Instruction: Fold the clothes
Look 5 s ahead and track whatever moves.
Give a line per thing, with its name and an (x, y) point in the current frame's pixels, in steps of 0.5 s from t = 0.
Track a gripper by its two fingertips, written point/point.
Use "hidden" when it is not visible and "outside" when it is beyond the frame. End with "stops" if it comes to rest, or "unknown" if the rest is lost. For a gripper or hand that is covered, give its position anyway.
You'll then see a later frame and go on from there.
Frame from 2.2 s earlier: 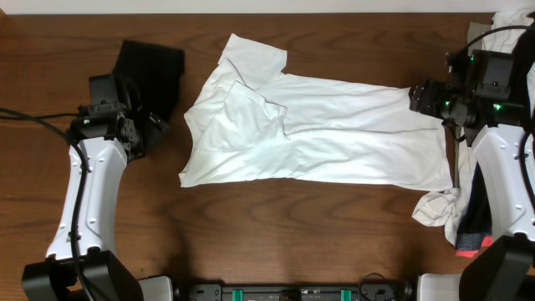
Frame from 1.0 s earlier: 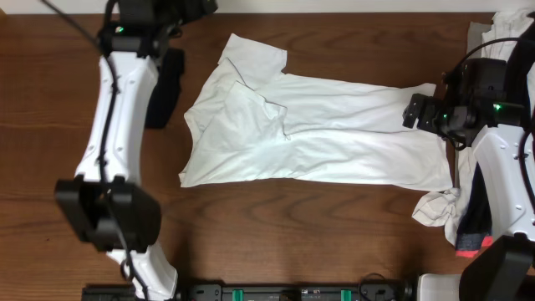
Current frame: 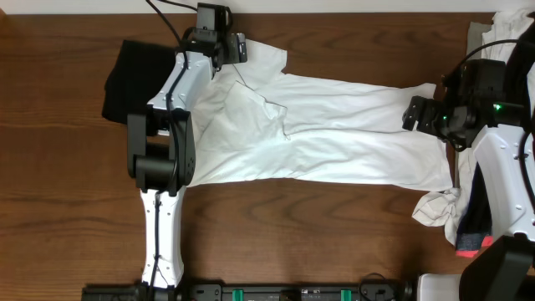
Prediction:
robot's left gripper: (211, 47)/(241, 45) (221, 45)/(249, 48) (219, 49)/(245, 52) (218, 54)/(244, 56) (222, 53)/(240, 54) (224, 38)/(235, 39) (215, 33)/(234, 34) (215, 49)/(233, 49) (222, 53)/(227, 53) (223, 53)/(223, 53) (217, 30)/(218, 30)
robot's right gripper: (405, 116)/(445, 128) (404, 118)/(444, 131) (404, 118)/(444, 130) (405, 116)/(445, 129) (406, 116)/(446, 129) (418, 111)/(450, 121) (417, 110)/(452, 121) (417, 110)/(453, 121) (417, 110)/(453, 121) (419, 106)/(449, 115) (411, 104)/(442, 111)

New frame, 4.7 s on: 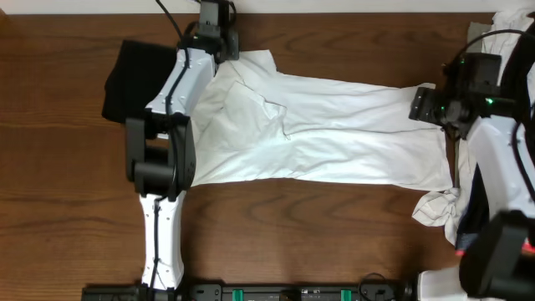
white t-shirt: (308, 128) (308, 128) (308, 128) (308, 128) (308, 128) (308, 128) (309, 126) (309, 125) (310, 127) (311, 136) (311, 145)
robot's left gripper: (220, 40)/(221, 40) (217, 33)/(217, 33) (217, 34)/(217, 34) (217, 34)/(217, 34) (217, 36)/(217, 36) (217, 36)/(217, 36) (217, 37)/(217, 37) (212, 35)/(213, 35) (206, 58)/(207, 58) (194, 92)/(195, 92) (185, 115)/(186, 115)
robot's right gripper: (412, 104)/(445, 111) (420, 93)/(450, 100) (420, 80)/(442, 84) (414, 87)/(434, 92) (417, 84)/(429, 87) (413, 82)/(428, 86) (418, 84)/(418, 84) (423, 70)/(423, 70) (434, 81)/(434, 81) (438, 102)/(438, 102) (441, 129)/(441, 129)

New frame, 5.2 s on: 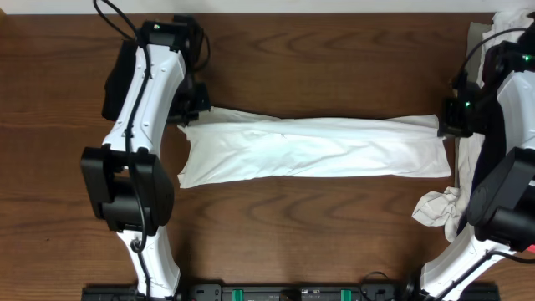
robot's left gripper: (186, 125)/(187, 125) (188, 147)/(188, 147) (188, 152)/(189, 151) (185, 157)/(186, 157) (170, 140)/(192, 136) (191, 121)/(198, 120) (203, 146)/(209, 145) (206, 141)/(212, 140) (209, 129)/(212, 129) (208, 115)/(210, 115) (239, 129)/(241, 129)
robot's right gripper: (441, 135)/(441, 135) (438, 157)/(438, 157) (444, 160)/(444, 160) (441, 162)/(446, 164) (436, 146)/(457, 155) (415, 143)/(415, 143) (401, 156)/(401, 156) (403, 130)/(403, 130) (401, 117)/(403, 118) (386, 106)/(387, 106) (352, 138)/(352, 138)

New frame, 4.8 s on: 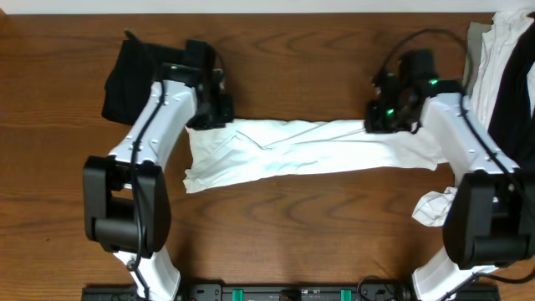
robot's left gripper: (224, 123)/(227, 122) (240, 137)/(243, 137) (233, 147)/(234, 147) (228, 144)/(229, 144) (214, 145)/(215, 145) (212, 167)/(213, 167) (209, 173)/(210, 173) (208, 141)/(223, 137) (180, 136)/(214, 129) (163, 135)/(198, 126) (157, 135)/(192, 124)
robot's right gripper: (363, 126)/(363, 126) (355, 150)/(356, 149) (379, 155)/(382, 155) (401, 152)/(404, 152) (401, 151)/(404, 151) (400, 151)/(405, 151) (398, 151)/(406, 151) (413, 128)/(437, 132) (417, 125)/(445, 130) (418, 135)/(431, 137) (424, 136)/(424, 136)

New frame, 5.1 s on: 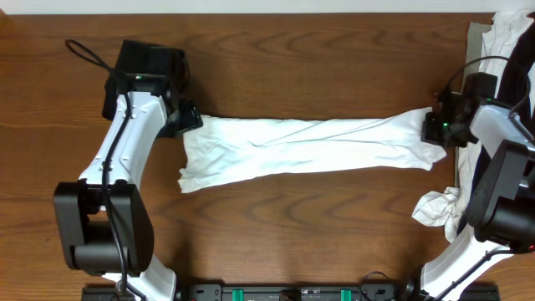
white t-shirt: (309, 146) (331, 143) (317, 144) (304, 145) (290, 146) (280, 146) stops
robot's right gripper: (427, 136)/(427, 136) (458, 121)/(458, 121) (433, 97)/(433, 97) (342, 103)/(342, 103) (303, 130)/(303, 130) (273, 135)/(297, 128) (297, 122)/(322, 119) (312, 136)/(312, 136) (286, 159)/(287, 158) (276, 139)/(280, 137) (289, 113)/(290, 113)

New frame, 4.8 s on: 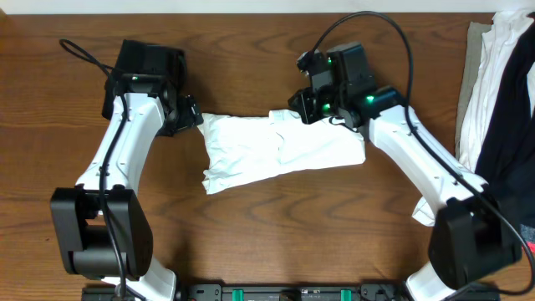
robot's left gripper: (151, 132)/(190, 120) (151, 132)/(190, 120) (151, 132)/(190, 120) (151, 132)/(190, 120) (151, 132)/(190, 120) (164, 137)/(202, 124) (185, 147)/(220, 134) (193, 168)/(226, 155) (198, 185)/(232, 172) (208, 184)/(235, 173) (220, 179)/(222, 178)
robot's right gripper: (289, 103)/(292, 102) (282, 126)/(284, 126) (276, 121)/(278, 121) (272, 160)/(273, 160) (271, 170)/(275, 168) (297, 131)/(305, 128) (316, 140)/(322, 139) (317, 147)/(321, 146) stops

